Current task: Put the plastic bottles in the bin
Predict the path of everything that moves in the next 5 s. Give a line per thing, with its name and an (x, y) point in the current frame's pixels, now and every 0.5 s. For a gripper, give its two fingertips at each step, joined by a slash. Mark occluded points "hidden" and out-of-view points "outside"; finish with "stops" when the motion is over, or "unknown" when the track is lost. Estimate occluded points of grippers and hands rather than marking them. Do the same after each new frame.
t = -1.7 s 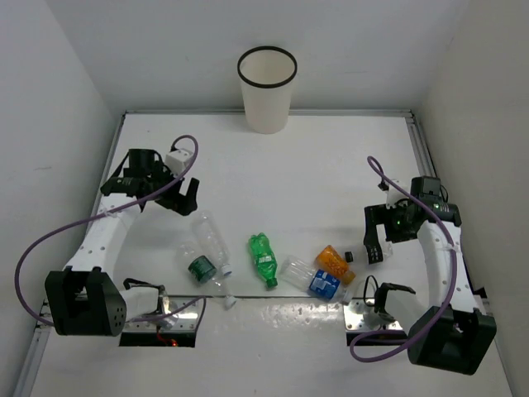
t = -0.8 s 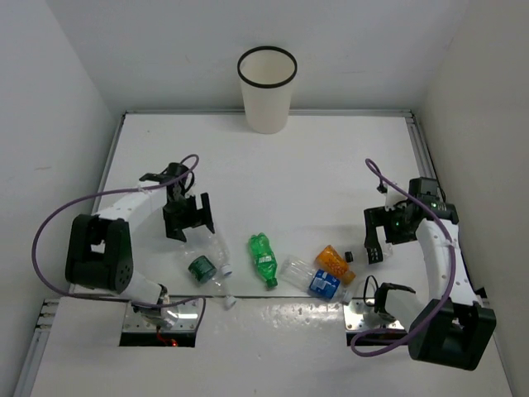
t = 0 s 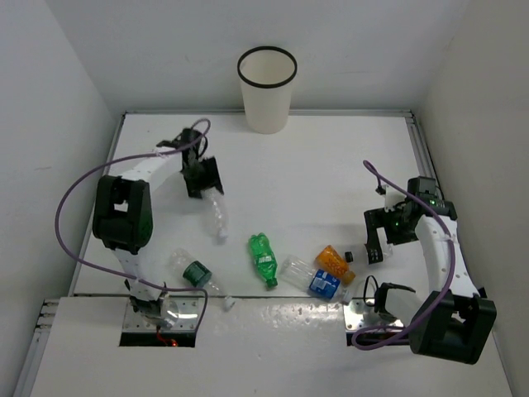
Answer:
clear unlabeled bottle: (216, 211) (239, 66) hidden hidden hidden hidden hidden hidden hidden hidden hidden
green plastic bottle: (264, 259) (264, 259) (264, 259) (264, 259) (264, 259) (265, 256) (269, 158) (272, 59) hidden hidden (269, 84)
robot's left gripper: (206, 196)/(222, 191) (219, 6)/(237, 14) (259, 48)/(282, 62) (188, 3)/(224, 17) (92, 125)/(131, 123) (90, 158)/(126, 152) (111, 164)/(144, 169) (175, 190)/(186, 215) (180, 205)/(184, 233) (223, 230)/(208, 259) (233, 287)/(211, 306)
robot's right gripper: (368, 246)/(395, 241) (367, 234)/(393, 229) (355, 223)/(377, 216) (298, 203)/(318, 196) (260, 252)/(281, 242) (252, 260)/(267, 250) (236, 189)/(247, 182) (274, 15)/(291, 10) (273, 63)/(286, 60) (273, 45)/(301, 40) (333, 58)/(365, 53)

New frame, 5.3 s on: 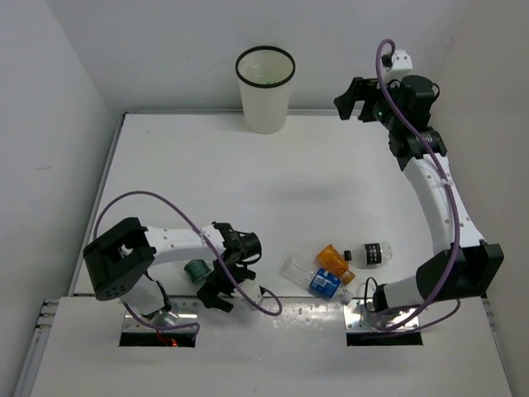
clear bottle with green label: (201, 275) (231, 229) (246, 32) (259, 51) (265, 71) (262, 75) (264, 78) (267, 74) (269, 73) (269, 73) hidden
clear bottle with blue label: (315, 278) (314, 280) (314, 280) (314, 280) (314, 280) (314, 280) (314, 281) (314, 282) (304, 249) (298, 49) (278, 44)
robot's left gripper: (226, 286)/(209, 306) (239, 258)/(233, 269) (251, 11)/(263, 25) (251, 29)/(263, 32) (244, 33)/(266, 37) (190, 39)/(215, 42) (127, 90)/(159, 95) (112, 107)/(145, 110) (119, 117)/(150, 119) (140, 119)/(167, 122) (146, 124)/(172, 126)
robot's right gripper: (337, 98)/(365, 96) (346, 121)/(372, 118) (359, 142)/(381, 142) (354, 151)/(373, 151) (349, 158)/(372, 158) (306, 218)/(316, 203) (297, 281)/(305, 260) (294, 284)/(300, 268) (283, 252)/(286, 245) (297, 34)/(307, 31) (282, 30)/(290, 29)

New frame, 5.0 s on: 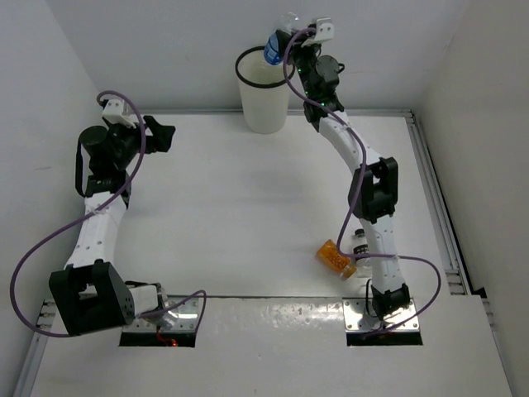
clear bottle with blue label: (279, 43) (276, 63) (272, 71) stops
orange bottle: (336, 259) (336, 259) (336, 259) (336, 259) hidden (339, 228) (337, 229) (337, 230) (304, 171) (244, 56) (243, 29)
small bottle with black label: (365, 252) (365, 252) (365, 252) (366, 252) (367, 250) (383, 232) (381, 235) (381, 230) stops
robot's left gripper: (146, 124)/(172, 126) (154, 135)/(179, 136) (193, 131)/(215, 147) (329, 226)/(315, 254) (345, 269)/(327, 285) (329, 257)/(312, 275) (354, 173)/(358, 199) (338, 210)/(355, 232) (325, 217)/(338, 230) (261, 84)/(277, 90) (236, 30)/(252, 33)
robot's right gripper: (282, 29)/(291, 28) (270, 52)/(295, 48) (291, 32)/(320, 29) (386, 139)/(418, 142) (395, 206)/(427, 210) (393, 209)/(424, 213) (393, 207)/(423, 213) (396, 206)/(425, 215) (396, 207)/(423, 216) (391, 207)/(417, 216) (387, 206)/(409, 216)

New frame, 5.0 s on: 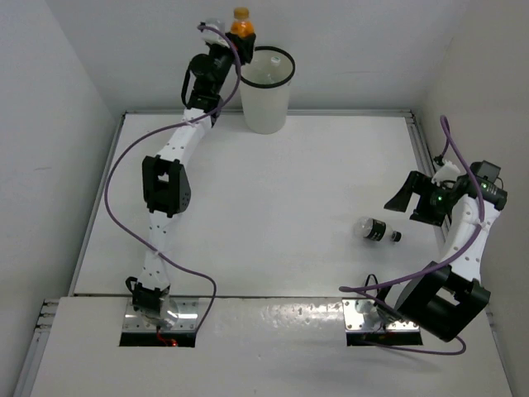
orange bottle: (241, 27) (262, 54) (269, 68) stops
small bottle with black label: (377, 230) (377, 230) (377, 230) (377, 230) (377, 230) (375, 229) (371, 227) (305, 113) (288, 64) (285, 63) (271, 72)
robot's left gripper: (236, 30)/(252, 33) (243, 46)/(263, 51) (229, 33)/(253, 40) (199, 84)/(223, 98) (196, 105)/(218, 118) (191, 116)/(212, 127) (182, 118)/(204, 127) (184, 128)/(205, 134) (181, 137)/(201, 141) (175, 143)/(196, 146) (172, 147)/(193, 148)
robot's right gripper: (387, 206)/(409, 216) (380, 206)/(401, 214) (371, 216)/(397, 210) (367, 231)/(387, 212) (367, 233)/(378, 210) (366, 237)/(375, 215) (364, 229)/(369, 217) (289, 112)/(301, 99) (283, 44)/(299, 40) (283, 53)/(298, 50) (264, 66)/(289, 58)

